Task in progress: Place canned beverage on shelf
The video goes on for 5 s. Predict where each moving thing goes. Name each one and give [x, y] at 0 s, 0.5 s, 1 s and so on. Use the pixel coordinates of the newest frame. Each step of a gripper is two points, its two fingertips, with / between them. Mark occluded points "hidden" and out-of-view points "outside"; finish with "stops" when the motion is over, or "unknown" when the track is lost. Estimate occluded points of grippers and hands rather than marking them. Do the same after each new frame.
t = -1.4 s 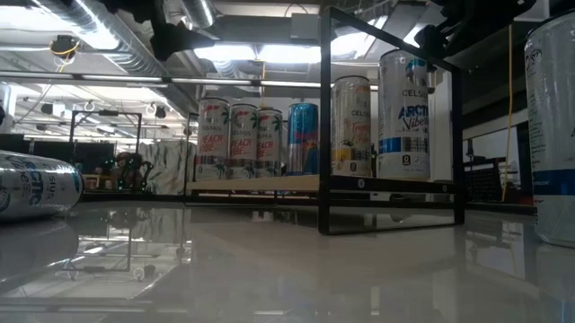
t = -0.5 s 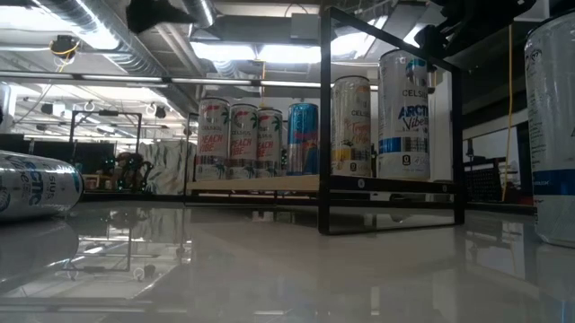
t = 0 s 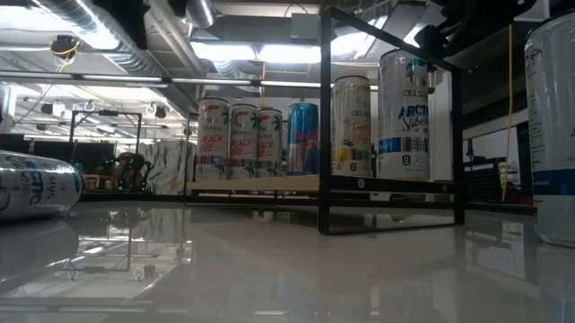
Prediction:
white and blue Celsius Arctic Vibe can: [20, 186] [20, 186] [20, 186] [20, 186] [20, 186] [20, 186] [20, 186] [30, 185] [54, 184] [106, 171] [164, 156]
robot's left gripper: [147, 50]/[181, 20] [103, 74]/[149, 62] [38, 118]/[86, 127] [36, 153]/[79, 168] [33, 153]/[76, 168] [24, 162]/[83, 179] [17, 187]/[75, 203] [36, 190]/[77, 200] [89, 186]/[126, 190] [139, 165]/[172, 165] [181, 120]/[210, 117]

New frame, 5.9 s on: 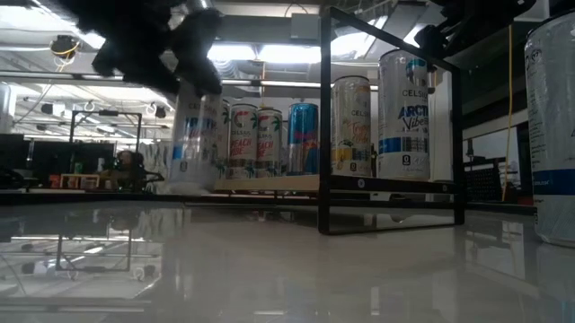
white and blue Celsius Arctic Vibe can: [196, 134] [243, 65] [301, 94] [311, 104] [321, 107] [325, 107] [329, 108] [330, 107] [330, 106] [330, 104] [337, 102]
robot's left gripper: [190, 93]/[216, 90] [239, 28]/[266, 19] [291, 46]/[322, 39] [301, 59]/[334, 53] [308, 64]/[341, 57] [309, 66]/[342, 58] [314, 70]/[347, 61] [314, 70]/[348, 61] [311, 72]/[355, 59] [313, 69]/[359, 54] [335, 42]/[381, 21]

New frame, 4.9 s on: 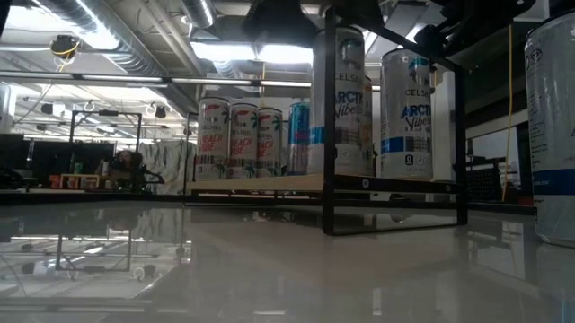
white and blue Celsius Arctic Vibe can: [337, 102] [337, 102] [337, 102] [337, 102] [337, 102] [344, 102] [356, 104] [367, 106] stops
robot's left gripper: [334, 46]/[380, 25] [336, 46]/[381, 26] [319, 2]/outside [292, 51]/[322, 27] [266, 93]/[292, 81] [281, 104]/[312, 90] [295, 112]/[327, 98] [305, 117]/[338, 103] [294, 108]/[323, 94] [289, 60]/[312, 32] [288, 53]/[311, 23]
robot's right gripper: [449, 52]/[416, 70] [449, 52]/[416, 70] [449, 52]/[416, 70] [450, 52]/[416, 71] [450, 52]/[416, 70] [449, 52]/[416, 70] [449, 52]/[416, 70] [449, 52]/[416, 70] [450, 52]/[416, 71] [458, 25]/[423, 62] outside

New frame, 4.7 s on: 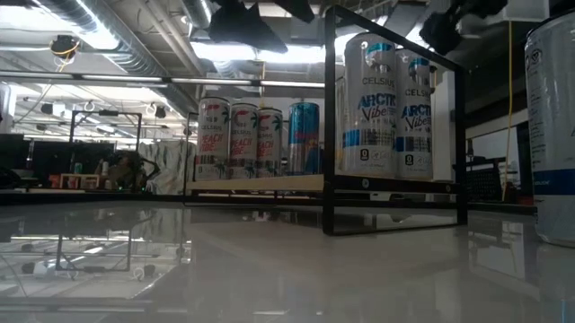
robot's left gripper: [288, 52]/[310, 22] [288, 54]/[310, 23] [287, 51]/[310, 19] [287, 47]/[308, 13] [287, 47]/[308, 13] [286, 47]/[308, 13] [286, 47]/[308, 13] [286, 47]/[308, 13] [287, 47]/[308, 13] [285, 42]/[306, 5] [285, 41]/[306, 3]
robot's right gripper: outside/[436, 37] outside outside outside outside/[543, 14] outside/[539, 44] outside/[536, 68] outside/[542, 67] outside/[531, 68] outside/[536, 80] outside/[542, 85]

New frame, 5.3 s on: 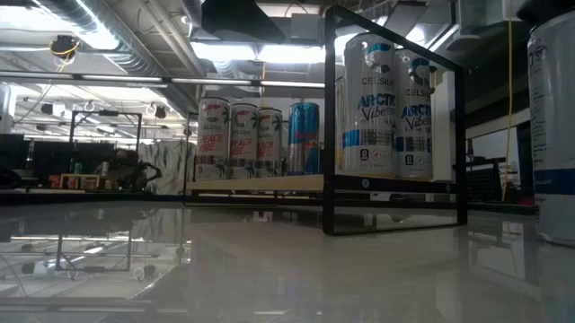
white and blue Celsius Arctic Vibe can: [566, 128] hidden hidden hidden [315, 15] [306, 41] [312, 65] [319, 75] [318, 86] [319, 93] [321, 94]
robot's left gripper: [285, 41]/[306, 3] [285, 41]/[306, 3] [282, 34]/outside outside [219, 40]/[230, 18] [219, 41]/[230, 19] [219, 41]/[230, 19] [241, 62]/[257, 48] [256, 71]/[277, 58] [258, 69]/[280, 55] [259, 69]/[280, 54]
robot's right gripper: outside/[546, 78] outside outside outside outside outside/[294, 18] [318, 12]/[296, 33] [320, 22]/[298, 42] [320, 30]/[298, 49] [318, 48]/[297, 63] [324, 49]/[299, 67]

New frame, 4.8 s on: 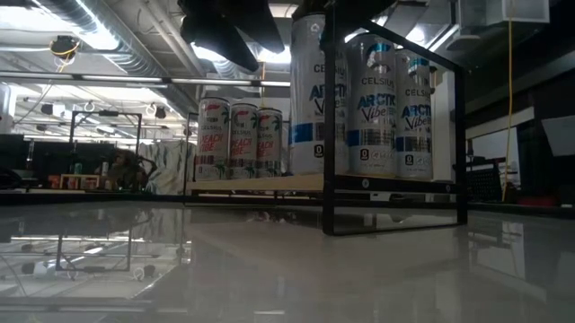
robot's right gripper: [322, 47]/[298, 65] [331, 52]/[305, 70] [328, 4]/[303, 29] outside outside outside outside outside outside outside outside

